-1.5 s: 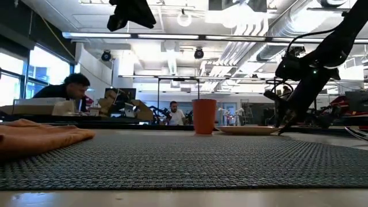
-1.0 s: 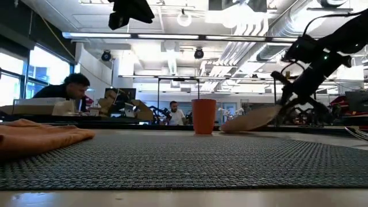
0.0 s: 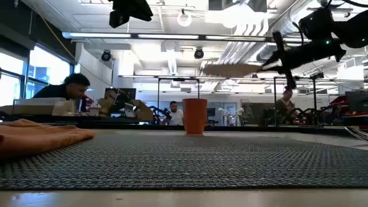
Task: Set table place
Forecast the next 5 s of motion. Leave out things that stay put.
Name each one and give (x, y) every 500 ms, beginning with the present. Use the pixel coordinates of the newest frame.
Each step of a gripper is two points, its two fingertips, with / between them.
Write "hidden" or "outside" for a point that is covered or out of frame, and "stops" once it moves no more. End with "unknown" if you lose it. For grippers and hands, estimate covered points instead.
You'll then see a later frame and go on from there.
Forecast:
orange patterned plate: (232, 70) (207, 85) (182, 99) (161, 118) (157, 134) (159, 138) (160, 139) stops
orange cup: (195, 116) (195, 116) (195, 116) (195, 116) (195, 116) (195, 116) (195, 116) (195, 116) (195, 116) (203, 116) (192, 105)
left gripper: (150, 21)/(153, 16) (138, 12)/(141, 8) (127, 3)/(129, 1) (121, 5)/(123, 2) outside (72, 79)/(76, 76) (87, 110)/(91, 107) (106, 102)/(109, 98) (125, 35)/(128, 32) (124, 11)/(126, 7) outside
right gripper: (257, 68)/(256, 71) (248, 73)/(249, 78) (239, 78)/(241, 84) (219, 95)/(227, 104) (197, 110)/(216, 120) (226, 110)/(244, 123) (274, 131)/(283, 133) (284, 115)/(289, 114) (205, 82)/(214, 88) (191, 106)/(197, 107) (183, 99)/(188, 98)

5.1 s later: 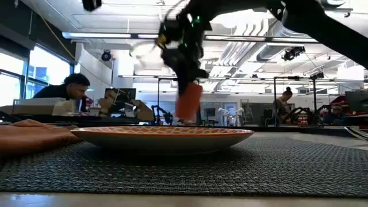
orange cup: (189, 102) (155, 106) (127, 108) (122, 107) (121, 107) (110, 107) (99, 108) (101, 109) stops
right gripper: (181, 95)/(186, 94) (145, 96)/(151, 97) (116, 97)/(122, 98) (108, 92)/(118, 96) (95, 81)/(122, 91) (91, 74)/(114, 87) (87, 66)/(105, 83) (203, 71)/(215, 78) (319, 76)/(325, 74) outside outside

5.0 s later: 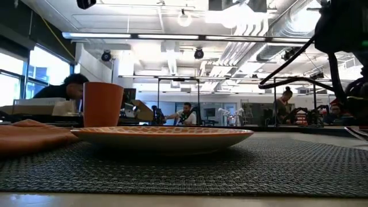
fork with orange handle: (358, 134) (287, 81) (215, 28) (182, 3) (183, 5) hidden hidden hidden hidden (36, 121) (43, 132)
left gripper: outside outside outside outside (193, 6)/(196, 2) outside outside outside outside (0, 117)/(2, 112) outside

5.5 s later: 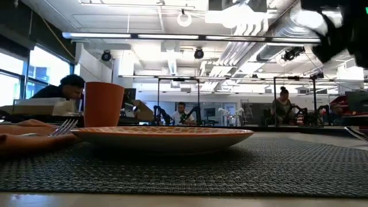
orange patterned plate: (162, 140) (162, 140) (162, 140) (161, 140) (158, 140) (154, 140) stops
spoon with orange handle: (358, 133) (356, 132) (335, 120) (279, 108) (271, 126) (263, 143) (262, 147) stops
knife with orange handle: hidden hidden hidden hidden hidden hidden hidden hidden (344, 145) (340, 148) (334, 148)
right gripper: outside outside (345, 117)/(350, 118) (269, 103)/(278, 103) (290, 98)/(310, 104) (312, 93)/(341, 104) outside outside outside outside outside

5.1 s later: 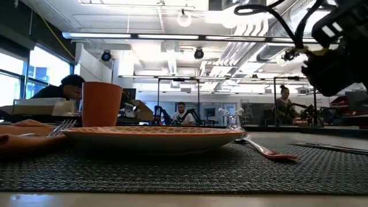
orange cup: (101, 109) (100, 109) (100, 109) (100, 109) (100, 109) (100, 109) (102, 109) (105, 110) (155, 86) (208, 84) (234, 104)
knife with orange handle: (335, 148) (332, 148) (326, 140) (310, 134) (308, 147) (314, 150) stops
left gripper: outside outside outside outside outside outside outside (112, 99)/(114, 96) (157, 74)/(160, 70) (209, 72)/(212, 68) (238, 93)/(240, 89)
right gripper: outside outside outside (282, 124)/(290, 124) (272, 132)/(285, 135) (263, 76)/(290, 91) outside outside outside outside outside

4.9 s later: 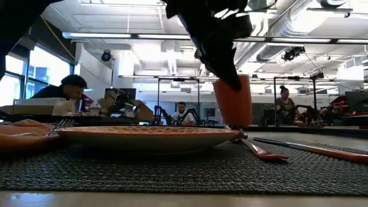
orange cup: (234, 102) (234, 110) stops
left gripper: (238, 91)/(240, 88) (238, 94)/(239, 91) (237, 59)/(241, 51) outside outside outside outside outside (102, 67)/(101, 57) (101, 62)/(100, 53) (100, 57)/(98, 50)
right gripper: outside outside outside (317, 1)/(322, 6) (309, 16)/(312, 20) (295, 40)/(296, 44) (292, 44)/(293, 48) (289, 48)/(290, 52) (286, 51)/(287, 56) stops

